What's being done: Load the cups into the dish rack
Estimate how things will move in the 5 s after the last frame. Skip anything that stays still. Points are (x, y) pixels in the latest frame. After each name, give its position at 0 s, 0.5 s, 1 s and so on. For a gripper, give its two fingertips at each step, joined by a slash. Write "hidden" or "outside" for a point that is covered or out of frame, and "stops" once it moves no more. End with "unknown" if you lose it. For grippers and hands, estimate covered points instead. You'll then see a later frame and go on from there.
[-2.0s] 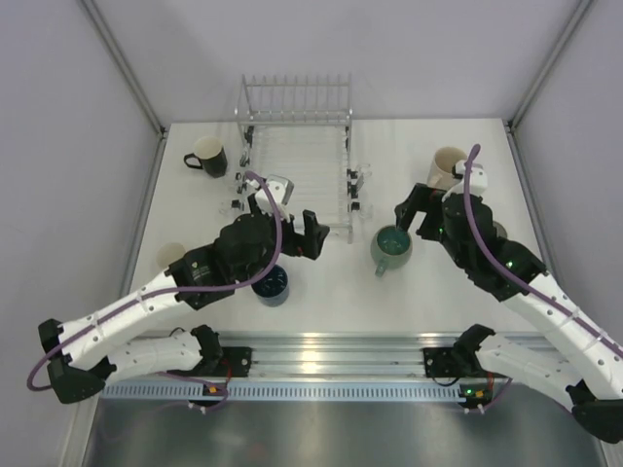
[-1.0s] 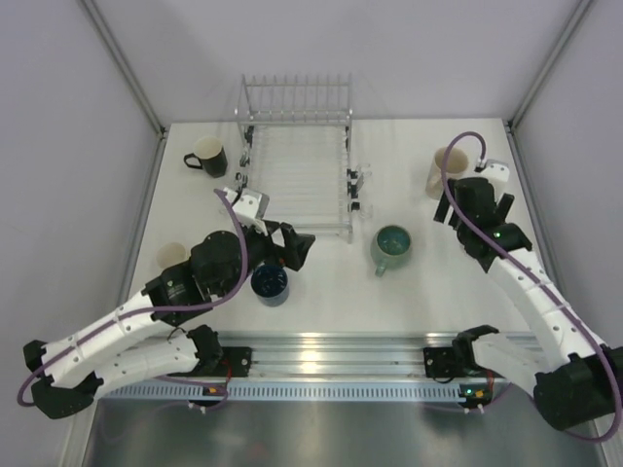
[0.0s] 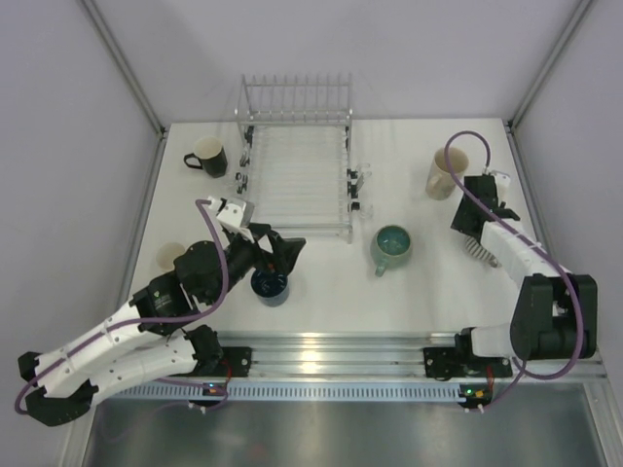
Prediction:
striped round mug: (485, 243) (484, 248) (477, 231) (446, 214) (419, 203) (405, 198) (396, 198) (384, 198) (365, 198) (343, 192) (300, 151)
robot's left gripper: (271, 226)/(303, 239) (270, 226)/(302, 239) (286, 231)/(316, 246) (306, 232)/(332, 249) (343, 228)/(361, 246) (379, 225)/(388, 238) (397, 225)/(398, 238) (400, 235)/(400, 238) (381, 238)/(383, 241) (340, 221)/(345, 223) (295, 185)/(301, 185)
robot's right gripper: (464, 226)/(480, 232) (469, 236)/(473, 237) (466, 220)/(468, 220) (436, 194)/(437, 195) (413, 184)/(413, 185) (408, 186)/(407, 186) (400, 187)/(399, 187) (397, 192)/(396, 192) (398, 209)/(394, 207) (405, 226)/(413, 225) (409, 230)/(431, 231)

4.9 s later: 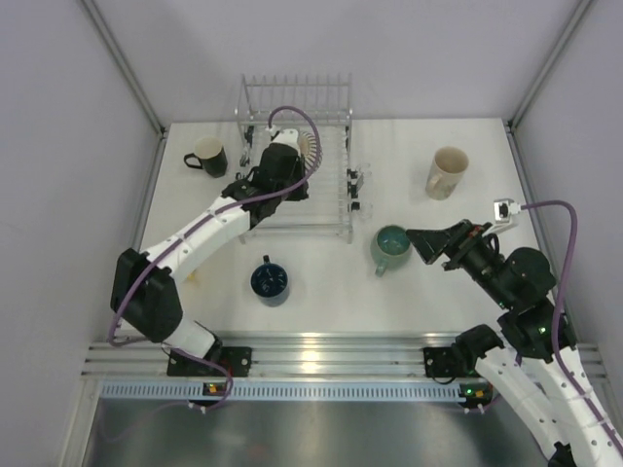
striped round mug: (303, 152) (277, 149) (274, 150) (273, 150) (273, 150) (273, 150) (273, 150) (273, 150) (275, 151) (275, 151) hidden
robot's left gripper: (300, 185)/(306, 185) (277, 183)/(283, 182) (274, 189)/(280, 188) (273, 189)/(278, 188) (272, 188)/(279, 187) (270, 184)/(280, 182) (273, 174)/(281, 173) (272, 166)/(281, 164) (267, 182)/(277, 180) (279, 179)/(284, 179) (285, 164)/(291, 164)
robot's right gripper: (407, 230)/(428, 231) (419, 228)/(444, 228) (421, 227)/(448, 227) (421, 227)/(448, 227) (422, 226)/(449, 226) stops

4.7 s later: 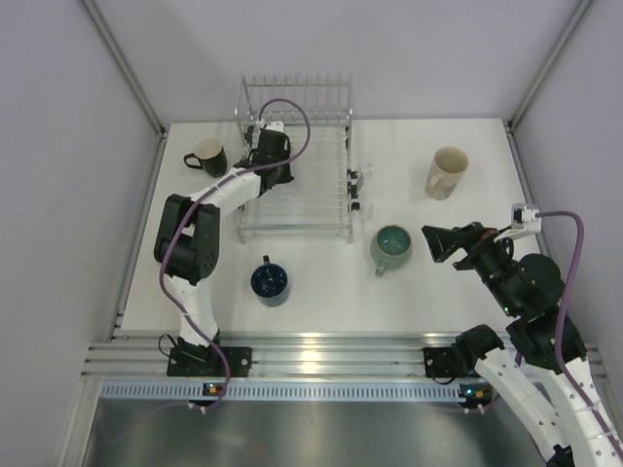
robot's left gripper: (282, 175)/(287, 175) (285, 158)/(290, 157) (285, 171)/(291, 170) (282, 173)/(282, 173) (279, 163)/(279, 163) (278, 180)/(282, 180) (271, 173)/(296, 169) (290, 211)/(309, 207) (286, 214)/(305, 211) (278, 212)/(299, 208) (261, 200)/(283, 195)
robot's right gripper: (425, 225)/(453, 227) (425, 225)/(454, 227) (426, 225)/(454, 227) (427, 226)/(455, 228) (429, 225)/(457, 227) (426, 224)/(455, 227) (433, 199)/(461, 214) (452, 178)/(475, 196) (452, 165)/(473, 182) (454, 166)/(474, 183) (458, 175)/(462, 178)

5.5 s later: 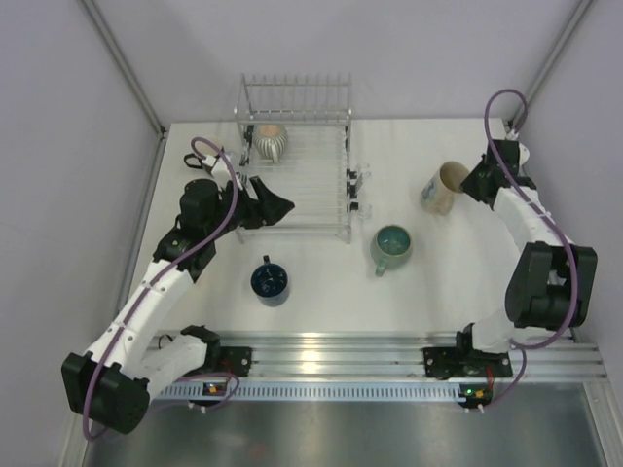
tall cream patterned mug: (445, 188) (411, 174) (363, 161) (345, 157) (338, 154) (336, 153) (336, 155) (329, 163) (307, 162) (281, 163) (270, 167)
robot's left gripper: (273, 206)/(292, 204) (294, 198)/(307, 198) (321, 191)/(328, 193) (341, 183)/(347, 189) (353, 179)/(353, 184) (357, 184)/(357, 187) (353, 190)/(354, 192) (344, 201)/(346, 203) (320, 196)/(324, 197) (280, 199)/(286, 199) (266, 201)/(272, 201)
robot's right gripper: (465, 188)/(466, 189) (445, 173)/(446, 173) (384, 155)/(384, 155) (365, 153)/(365, 154) (362, 148)/(362, 148) (356, 147)/(356, 147) (353, 155)/(353, 157) (345, 169)/(345, 171) (357, 174)/(360, 179) (371, 186)/(382, 189) (387, 192)/(404, 190)

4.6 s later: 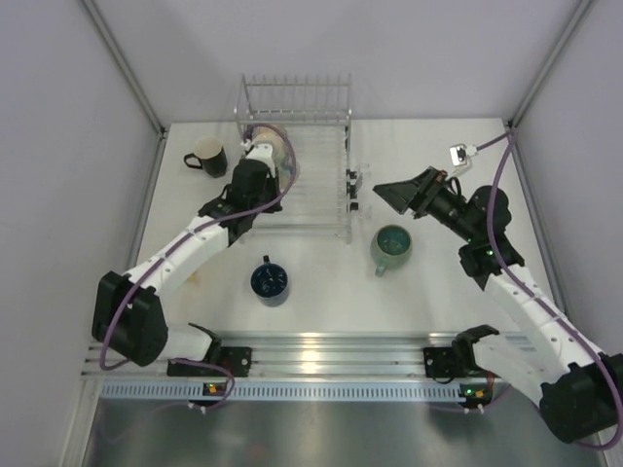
tall cream patterned mug: (275, 161) (268, 169) (263, 167) stops
green round mug: (391, 248) (391, 248) (391, 248) (391, 248) (391, 248) (391, 248) (391, 248) (391, 248) (391, 248) (391, 247) (390, 231)
robot's left gripper: (273, 195)/(279, 195) (265, 200)/(271, 200) (258, 198)/(264, 198) (259, 195)/(265, 195) (260, 189)/(270, 188) (263, 188)/(278, 187) (253, 171)/(278, 167) (253, 183)/(285, 181) (278, 203)/(302, 202) (288, 207)/(307, 208) (295, 206)/(311, 207)
robot's right gripper: (376, 186)/(389, 187) (390, 193)/(409, 191) (398, 195)/(419, 191) (398, 195)/(420, 192) (398, 194)/(420, 191) (398, 193)/(420, 190) (395, 195)/(419, 201) (397, 216)/(419, 223) (401, 232)/(420, 237) (407, 244)/(413, 245) (410, 246)/(412, 246)

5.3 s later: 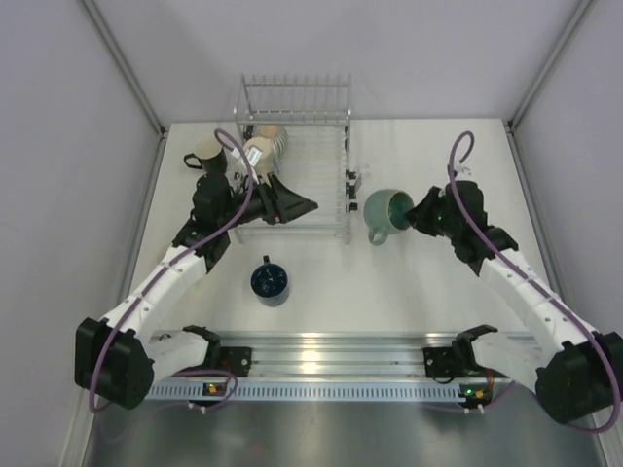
green round mug: (387, 213) (381, 182) (380, 178) (380, 178) (380, 181) (372, 184) (344, 177) (328, 170) (316, 168) (310, 164) (311, 164)
robot's left gripper: (305, 204)/(316, 204) (348, 212)/(353, 207) (372, 210)/(372, 208) (383, 213)/(379, 210) (389, 217)/(388, 216) (376, 218)/(378, 218) (339, 210)/(345, 210) (312, 200)/(319, 201) (308, 198)/(314, 199) (304, 193)/(310, 193) (305, 193)/(311, 194)
robot's right gripper: (407, 214)/(409, 215) (397, 179)/(398, 179) (393, 171)/(394, 171) (390, 174)/(391, 174) (396, 175)/(397, 175) (394, 183)/(408, 183) (401, 193)/(423, 191) (413, 193)/(439, 191) (416, 194)/(443, 193) stops

